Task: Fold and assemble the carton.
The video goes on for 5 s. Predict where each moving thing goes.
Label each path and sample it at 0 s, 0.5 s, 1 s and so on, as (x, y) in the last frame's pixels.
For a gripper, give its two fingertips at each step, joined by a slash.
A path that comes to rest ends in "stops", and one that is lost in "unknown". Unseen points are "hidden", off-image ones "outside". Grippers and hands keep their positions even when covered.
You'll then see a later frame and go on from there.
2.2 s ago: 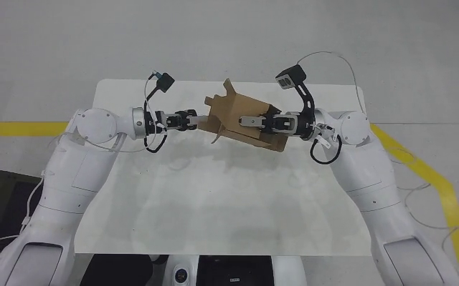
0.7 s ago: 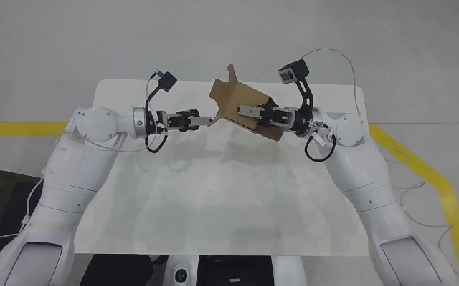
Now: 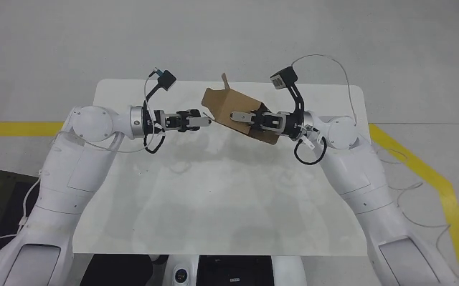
brown cardboard carton: (237, 114) (232, 120) (230, 122) (233, 123) (230, 140) (228, 144) (228, 139) (226, 137) (230, 135) (232, 134) (235, 133)
robot's left gripper: (200, 119)/(209, 122) (203, 123)/(212, 126) (203, 123)/(212, 126) (203, 123)/(212, 126) (188, 105)/(198, 101) (196, 113)/(206, 112) (198, 117)/(207, 119) (201, 120)/(210, 123) (200, 120)/(210, 123) (196, 116)/(205, 116) (195, 113)/(205, 118)
robot's right gripper: (230, 115)/(230, 115) (223, 125)/(223, 125) (223, 125)/(223, 125) (222, 126)/(222, 126) (226, 146)/(226, 146) (218, 150)/(218, 150) (221, 141)/(220, 141) (217, 142)/(217, 142) (218, 142)/(218, 142) (229, 134)/(229, 134) (229, 136)/(229, 136)

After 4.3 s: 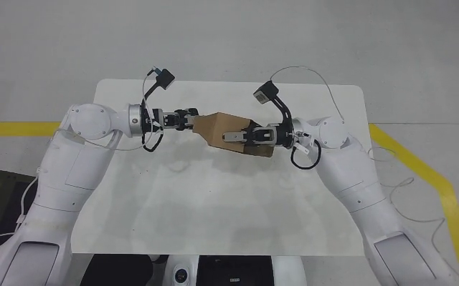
robot's left gripper: (198, 119)/(208, 120) (195, 111)/(203, 112) (192, 113)/(208, 120) (187, 113)/(206, 119) (192, 114)/(209, 122) (197, 120)/(211, 129) (201, 126)/(210, 131) (207, 128)/(213, 132) (209, 130)/(215, 134) (211, 131)/(216, 136) (201, 120)/(209, 123)

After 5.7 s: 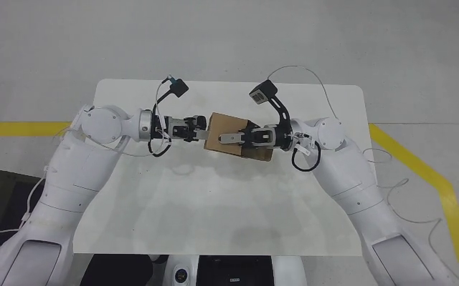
brown cardboard carton: (233, 136) (234, 136) (236, 141) (239, 145) stops
robot's left gripper: (205, 126)/(216, 137) (205, 125)/(215, 135) (194, 109)/(206, 121) (192, 97)/(210, 129) (202, 107)/(214, 150) (213, 116)/(221, 161) (218, 112)/(229, 156) (215, 109)/(228, 152) (220, 131)/(230, 174) (221, 123)/(236, 164) (224, 128)/(234, 168)
robot's right gripper: (219, 139)/(219, 139) (221, 139)/(221, 139) (229, 148)/(229, 148) (225, 153)/(225, 153) (227, 142)/(233, 150) (244, 135)/(248, 145) (257, 131)/(259, 136) (257, 131)/(258, 136) (260, 137)/(260, 137) (265, 150)/(265, 150) (255, 150)/(255, 150)

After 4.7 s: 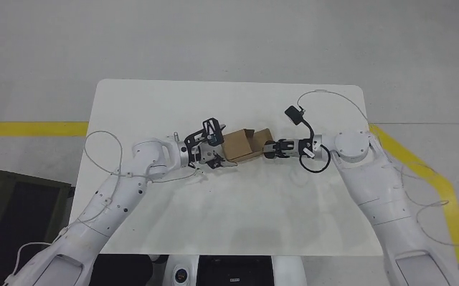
brown cardboard carton: (243, 145) (240, 150) stops
robot's right gripper: (262, 149)/(262, 149) (250, 152)/(250, 152) (242, 154)/(242, 154) (242, 152)/(242, 152) (259, 146)/(260, 146) (251, 144)/(252, 144) (243, 153)/(243, 154) (236, 155)/(237, 155) (241, 150)/(241, 150) (267, 143)/(268, 144) (269, 151)/(275, 154)

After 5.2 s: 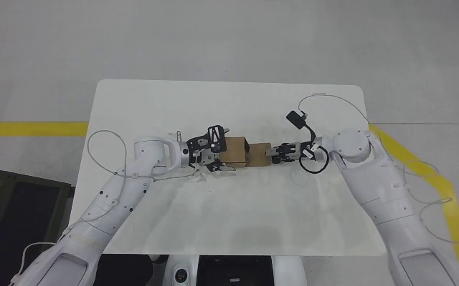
robot's right gripper: (265, 153)/(271, 156) (255, 152)/(260, 155) (246, 153)/(250, 155) (247, 154)/(249, 155) (247, 153)/(250, 155) (250, 152)/(252, 153) (245, 154)/(246, 154) (243, 153)/(245, 155) (248, 152)/(251, 154) (247, 156)/(247, 156) (246, 154)/(246, 154)

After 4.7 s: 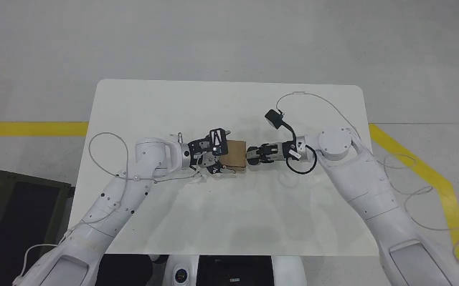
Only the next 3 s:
robot's left gripper: (227, 131)/(234, 174) (227, 132)/(233, 175) (206, 109)/(222, 151) (174, 83)/(200, 118) (153, 71)/(183, 103) stops
robot's right gripper: (245, 156)/(245, 156) (249, 151)/(249, 152) (261, 121)/(262, 121) (286, 101)/(294, 89) (300, 80)/(317, 64) (303, 77)/(320, 60) (303, 77)/(320, 60)

